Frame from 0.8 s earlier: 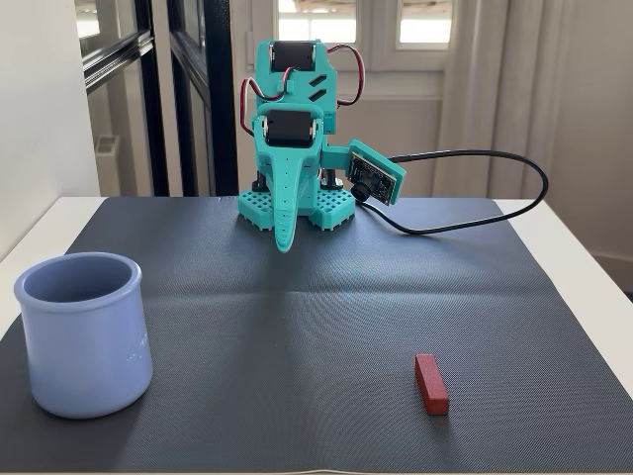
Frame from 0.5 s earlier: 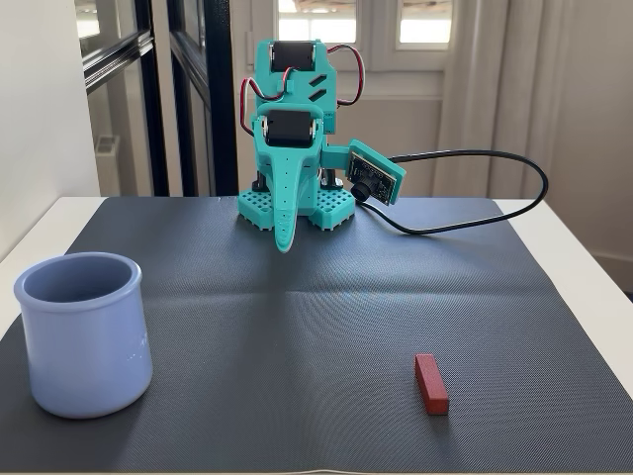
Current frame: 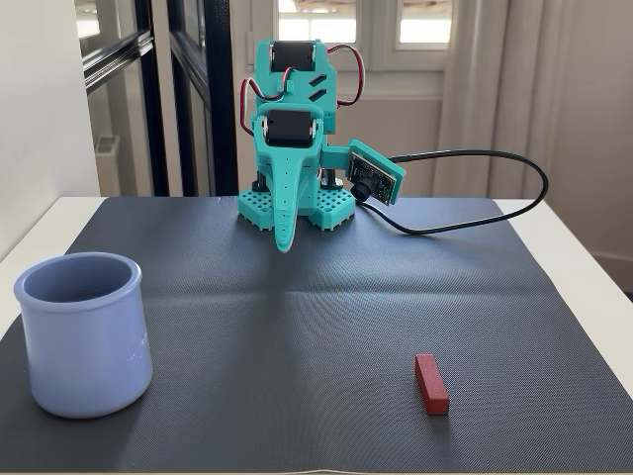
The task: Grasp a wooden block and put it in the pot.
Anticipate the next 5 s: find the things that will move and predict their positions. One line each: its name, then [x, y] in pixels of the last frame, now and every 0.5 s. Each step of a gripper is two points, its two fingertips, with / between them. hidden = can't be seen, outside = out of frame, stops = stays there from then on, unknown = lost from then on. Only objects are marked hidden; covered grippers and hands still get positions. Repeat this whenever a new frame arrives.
gripper: [284, 247]/[284, 247] [284, 247]/[284, 247] [290, 219]/[290, 219] [367, 239]/[367, 238] [439, 282]/[438, 282] [424, 342]/[423, 342] [444, 363]/[425, 366] [456, 371]/[419, 378] [460, 383]/[423, 390] [456, 384]/[442, 386] [441, 387]/[429, 389]

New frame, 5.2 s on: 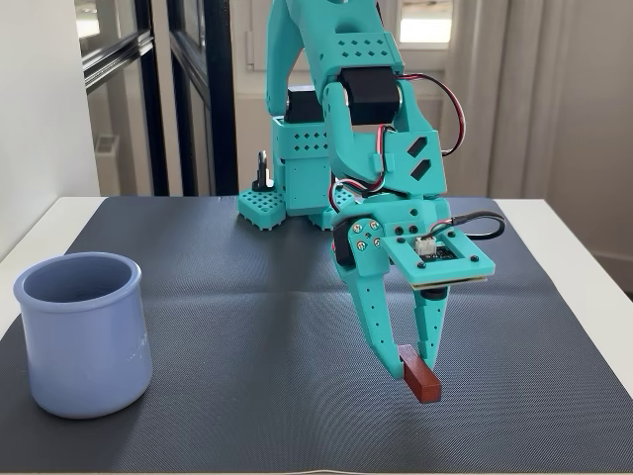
red wooden block: [418, 373] [305, 310] [164, 250] [106, 238] [71, 238] hidden hidden hidden hidden hidden hidden
gripper: [423, 376]/[411, 378] [322, 315]/[307, 315] [165, 256]/[150, 253] [98, 248]/[84, 244] [76, 245]/[62, 241] [79, 246]/[66, 241] [114, 183]/[113, 182] [214, 160]/[214, 160] [264, 215]/[264, 215] [281, 247]/[281, 247] [282, 247]/[282, 247]

